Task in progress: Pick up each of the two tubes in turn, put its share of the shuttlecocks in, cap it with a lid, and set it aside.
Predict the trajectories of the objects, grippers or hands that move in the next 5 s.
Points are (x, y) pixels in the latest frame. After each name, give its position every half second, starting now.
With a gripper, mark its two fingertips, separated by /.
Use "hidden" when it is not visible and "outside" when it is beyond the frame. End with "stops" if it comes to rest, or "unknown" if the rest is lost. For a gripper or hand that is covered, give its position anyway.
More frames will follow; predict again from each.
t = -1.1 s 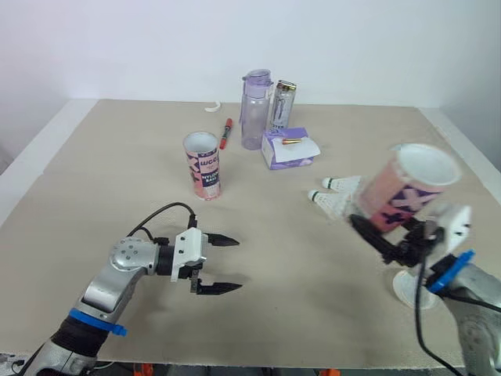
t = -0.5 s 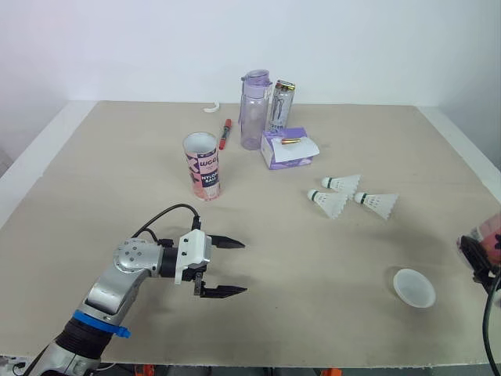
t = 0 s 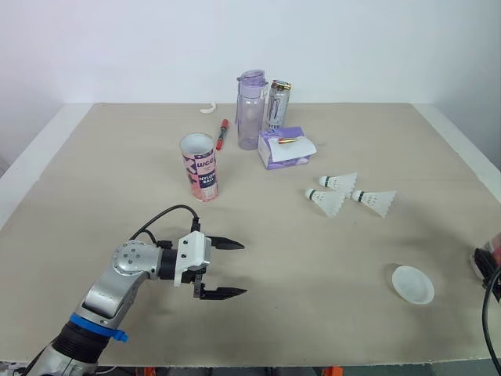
pink shuttlecock tube with white lid: (497, 250) (495, 258) (492, 268) stops
pink shuttlecock tube without lid: (203, 165) (203, 165) (203, 165) (203, 165) (203, 165) (203, 165) (203, 164) (204, 162) (207, 161) (214, 163) (216, 164)
left gripper: (245, 248)/(247, 291) (244, 247)/(246, 290) (245, 250)/(245, 291) (246, 247)/(245, 287) (216, 213)/(233, 240) (184, 193)/(207, 208) (184, 185)/(207, 199) (192, 177)/(214, 192) (201, 173)/(223, 189) (209, 174)/(232, 190) (212, 172)/(236, 187)
right gripper: (476, 249)/(499, 237) (469, 259)/(499, 245) (478, 276)/(499, 262) (423, 292)/(460, 277) (308, 248)/(319, 215) (291, 230)/(302, 198) (290, 227)/(302, 195) (292, 227)/(305, 195) (294, 230)/(308, 198) (296, 233)/(311, 202) (297, 239)/(313, 207)

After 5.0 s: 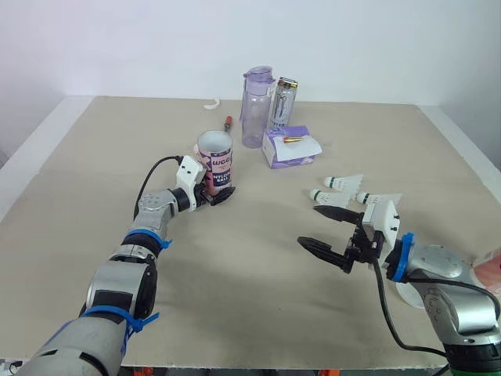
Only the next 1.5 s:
pink shuttlecock tube without lid: (216, 164) (217, 163) (226, 194) (250, 230)
left gripper: (212, 172)/(236, 187) (214, 170)/(233, 184) (220, 197)/(233, 217) (238, 233)/(240, 257)
right gripper: (297, 239)/(313, 207) (297, 244)/(314, 210) (291, 254)/(306, 217) (287, 269)/(299, 230)

